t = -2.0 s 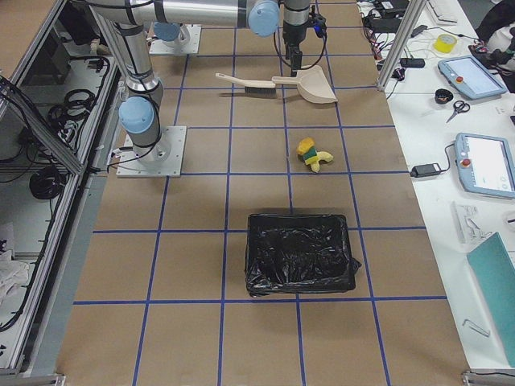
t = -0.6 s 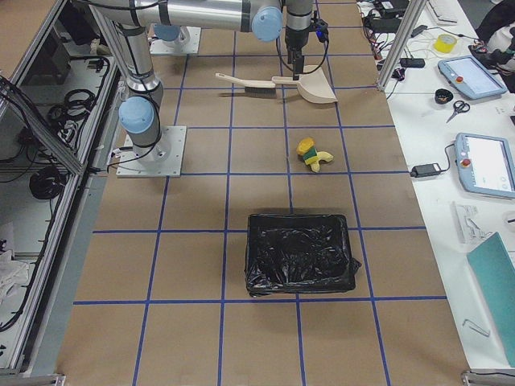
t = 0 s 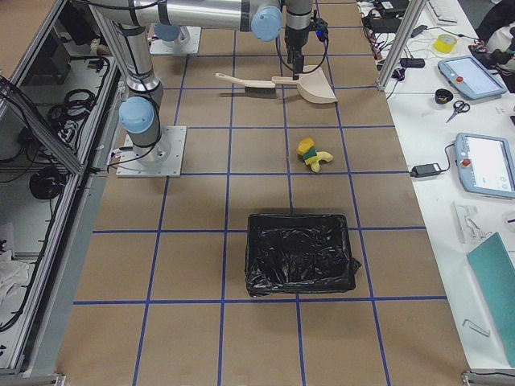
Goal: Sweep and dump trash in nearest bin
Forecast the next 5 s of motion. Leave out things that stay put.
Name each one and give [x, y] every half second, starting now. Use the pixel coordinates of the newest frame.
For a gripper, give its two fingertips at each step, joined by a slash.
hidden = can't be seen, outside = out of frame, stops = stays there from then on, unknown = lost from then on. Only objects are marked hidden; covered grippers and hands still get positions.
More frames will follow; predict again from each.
robot's left gripper: outside outside outside/[260, 1] [254, 5]/[253, 16] [247, 29]/[244, 39] [236, 51]/[232, 62] [231, 63]/[226, 74] [231, 71]/[226, 82] [231, 75]/[227, 83] [230, 78]/[229, 82] [234, 75]/[233, 78]
robot's right gripper: [291, 64]/[295, 80] [291, 63]/[295, 79] [293, 63]/[298, 78] [301, 67]/[308, 81] [302, 68]/[308, 81] [293, 72]/[299, 86] [285, 72]/[292, 85] [281, 74]/[288, 87] [281, 78]/[285, 87] stops

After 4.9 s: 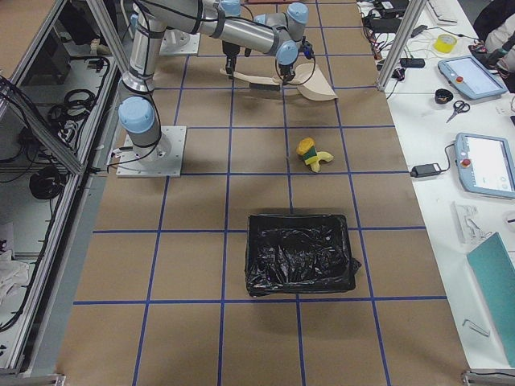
beige hand brush with dark bristles: [253, 80] [254, 76] hidden hidden hidden hidden [308, 79] [309, 90] [309, 100] [309, 109] hidden
beige dustpan: [311, 82] [318, 86] [328, 97] [340, 112] [336, 133] [330, 155] [323, 171] [313, 181] [309, 187] stops
robot's left gripper: [233, 76]/[232, 80] [233, 72]/[233, 75] [237, 69]/[237, 72] [255, 59]/[255, 63] [271, 60]/[271, 64] [286, 66]/[287, 70] [287, 78]/[288, 81] [286, 90]/[288, 93] [288, 100]/[289, 104] [288, 110]/[290, 113] [286, 118]/[288, 121]
robot's right gripper: [282, 80]/[284, 85] [288, 81]/[290, 86] [298, 90]/[300, 96] [307, 110]/[311, 116] [308, 136]/[314, 142] [303, 162]/[311, 167] [298, 185]/[307, 190] [295, 202]/[305, 206] [296, 210]/[306, 213] [300, 214]/[309, 217] [302, 207]/[311, 210]

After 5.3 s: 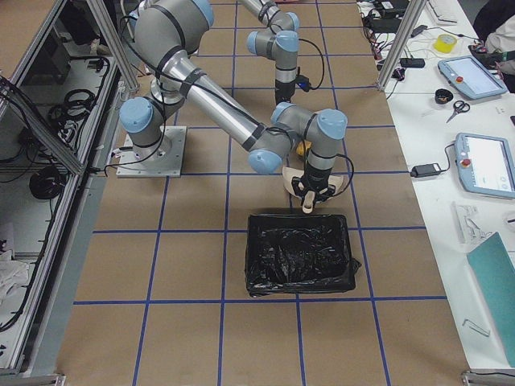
beige hand brush with dark bristles: hidden hidden hidden hidden [299, 150] hidden hidden [325, 128] [326, 129] [328, 131] [325, 135]
beige dustpan: [312, 183] [310, 180] [309, 178] [308, 177] [307, 176] [307, 174] [307, 173] [308, 172] [311, 173] [315, 174] [316, 175]
orange-yellow oval lump: [305, 146] [305, 147] [305, 150] [303, 154] hidden hidden [297, 163] [299, 162] [302, 163] [305, 164] [307, 165]
robot's left gripper: [284, 121]/[287, 124] [282, 128]/[284, 131] [286, 135]/[288, 138] [288, 142]/[290, 145] [278, 151]/[280, 153] [273, 148]/[275, 151] [291, 128]/[292, 131] [303, 125]/[302, 128] [308, 125]/[307, 128] [308, 125]/[307, 129] [302, 131]/[301, 134]

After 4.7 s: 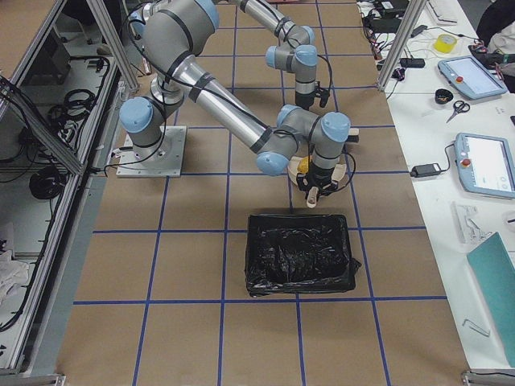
beige hand brush with dark bristles: [328, 132] [321, 138] [314, 144] [307, 149] [304, 132] [303, 104] [302, 76] [287, 73] [269, 74] [257, 75] [254, 77]
beige dustpan: [316, 175] [316, 175] [316, 175] [316, 175] [318, 172] [323, 168] [328, 164] [323, 180] [316, 199] [308, 221] [295, 249]
yellow and green sponge: hidden hidden hidden hidden hidden hidden [335, 166] [327, 182] [318, 201] [306, 222] [290, 249]
pale yellow curved piece: hidden hidden hidden [331, 170] [334, 167] [338, 163] [343, 159] [337, 173] [329, 189] [319, 210] [305, 237]
robot's left gripper: [306, 127]/[305, 130] [297, 135]/[296, 139] [288, 146]/[287, 149] [282, 148]/[282, 151] [285, 128]/[285, 132] [299, 82]/[300, 85] [283, 67]/[284, 71] [261, 67]/[261, 70] [246, 68]/[246, 72] [234, 70]/[234, 74] [234, 72]/[233, 75]
robot's right gripper: [307, 198]/[316, 200] [306, 198]/[315, 200] [305, 198]/[314, 200] [305, 198]/[313, 200] [306, 194]/[314, 197] [308, 192]/[317, 194] [310, 188]/[319, 191] [307, 192]/[317, 196] [295, 218]/[306, 222] [273, 249]/[285, 253] [258, 280]/[271, 284]

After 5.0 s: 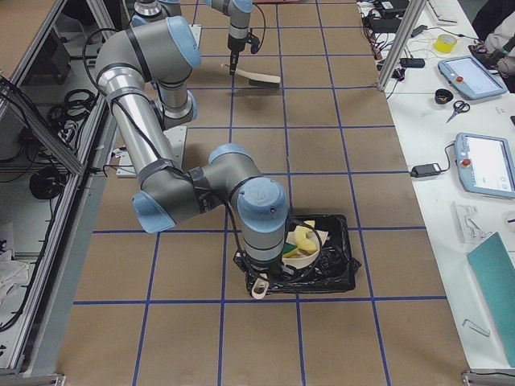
beige dustpan: [295, 251] [291, 255] [287, 260] [293, 262] [303, 263] [311, 263] [314, 255] [318, 247] [333, 188] [349, 136] [359, 99]
yellow and green sponge: [289, 250] hidden hidden hidden hidden [296, 251] [300, 256] [305, 261] stops
pale yellow curved piece: [304, 238] [306, 245] [308, 252] [314, 253] [320, 252] [323, 250] [318, 244] [312, 237] stops
robot's left gripper: [233, 72]/[233, 75] [232, 73]/[232, 77] [233, 74]/[233, 78] [234, 73]/[233, 76] [233, 73]/[233, 77] [234, 71]/[233, 77] [248, 56]/[246, 68] [270, 28]/[272, 39] outside/[287, 7] outside outside
robot's right gripper: [258, 282]/[270, 286] [254, 300]/[267, 304] [266, 298]/[280, 301] [280, 292]/[294, 294] [291, 289]/[306, 292] [298, 280]/[314, 282] [297, 276]/[312, 278] [308, 260]/[323, 262] [323, 196]/[336, 197] [339, 139]/[351, 140] [338, 100]/[348, 102]

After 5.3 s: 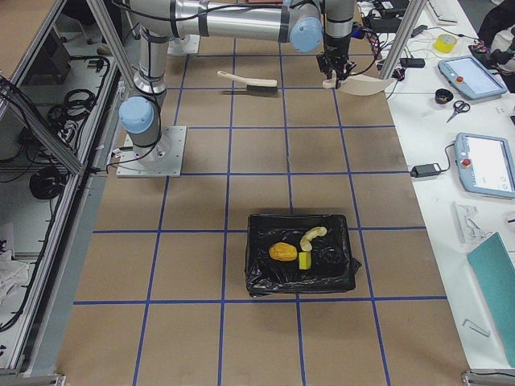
beige dustpan: [362, 84] [345, 76] [330, 74] [322, 75] [320, 77] [318, 78] [317, 78] [317, 79] stops
robot's right gripper: [330, 85]/[337, 88] [313, 69]/[316, 74] [302, 61]/[303, 66] [294, 63]/[295, 68] [291, 66]/[292, 71] [291, 67]/[291, 72] [291, 67]/[291, 72] [290, 67]/[291, 72] stops

